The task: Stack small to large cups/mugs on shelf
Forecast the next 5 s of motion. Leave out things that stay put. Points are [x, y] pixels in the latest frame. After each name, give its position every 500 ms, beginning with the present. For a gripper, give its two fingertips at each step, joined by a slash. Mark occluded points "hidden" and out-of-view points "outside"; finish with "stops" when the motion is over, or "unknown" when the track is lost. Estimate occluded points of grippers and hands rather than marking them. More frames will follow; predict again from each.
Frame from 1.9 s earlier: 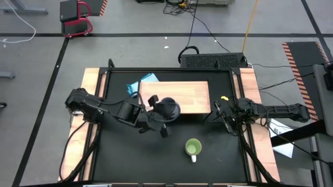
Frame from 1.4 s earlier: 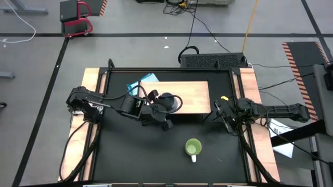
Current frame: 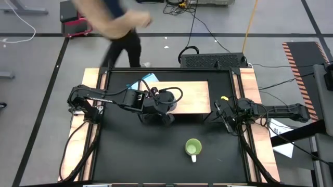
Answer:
dark gray mug: [166, 103] [164, 102] [163, 102] [163, 104] [163, 103] [164, 99] [163, 96] stops
left gripper: [163, 104]/[161, 106] [161, 103]/[159, 106] [160, 103]/[158, 106] [161, 105]/[159, 108] [161, 104]/[159, 107] [161, 100]/[160, 102] [161, 97]/[160, 99] stops

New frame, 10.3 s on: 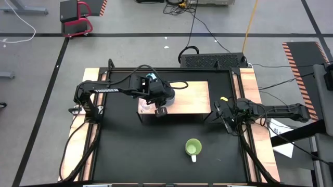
left gripper: [162, 97]/[161, 99] [162, 97]/[161, 100] [162, 96]/[161, 99] [162, 96]/[161, 99] [162, 96]/[161, 99] [162, 96]/[161, 99] [162, 94]/[161, 101] [160, 89]/[160, 98] [153, 85]/[154, 95] [147, 86]/[148, 95] [141, 101]/[142, 102]

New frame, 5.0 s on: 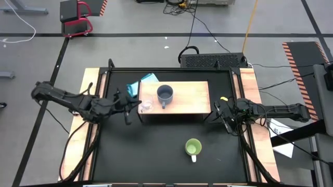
left gripper: [141, 101]/[142, 102] [138, 105]/[138, 106] [136, 107]/[136, 108] [136, 109]/[136, 111] [136, 110]/[136, 111] stops
right gripper: [204, 121]/[208, 123] [204, 120]/[208, 122] [204, 120]/[209, 122] [204, 120]/[208, 122] [204, 119]/[208, 121] [204, 120]/[208, 121] [202, 122]/[205, 124] [196, 127]/[202, 133] [193, 131]/[200, 140] [193, 133]/[198, 142] [193, 133]/[198, 142]

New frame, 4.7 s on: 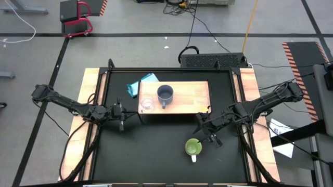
left gripper: [138, 112]/[138, 113] [138, 111]/[138, 113] [138, 111]/[138, 113] [138, 111]/[138, 113] [138, 111]/[138, 113] [138, 111]/[138, 113] [138, 111]/[138, 112] [134, 105]/[134, 107] stops

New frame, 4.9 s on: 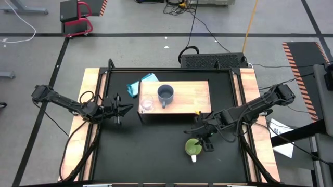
right gripper: [193, 137]/[195, 144] [193, 138]/[194, 146] [193, 138]/[194, 146] [193, 138]/[195, 146] [194, 138]/[196, 145] [194, 139]/[196, 145] [193, 139]/[195, 143] [193, 139]/[194, 141] [192, 139]/[193, 141] [190, 137]/[191, 139] [190, 131]/[191, 133]

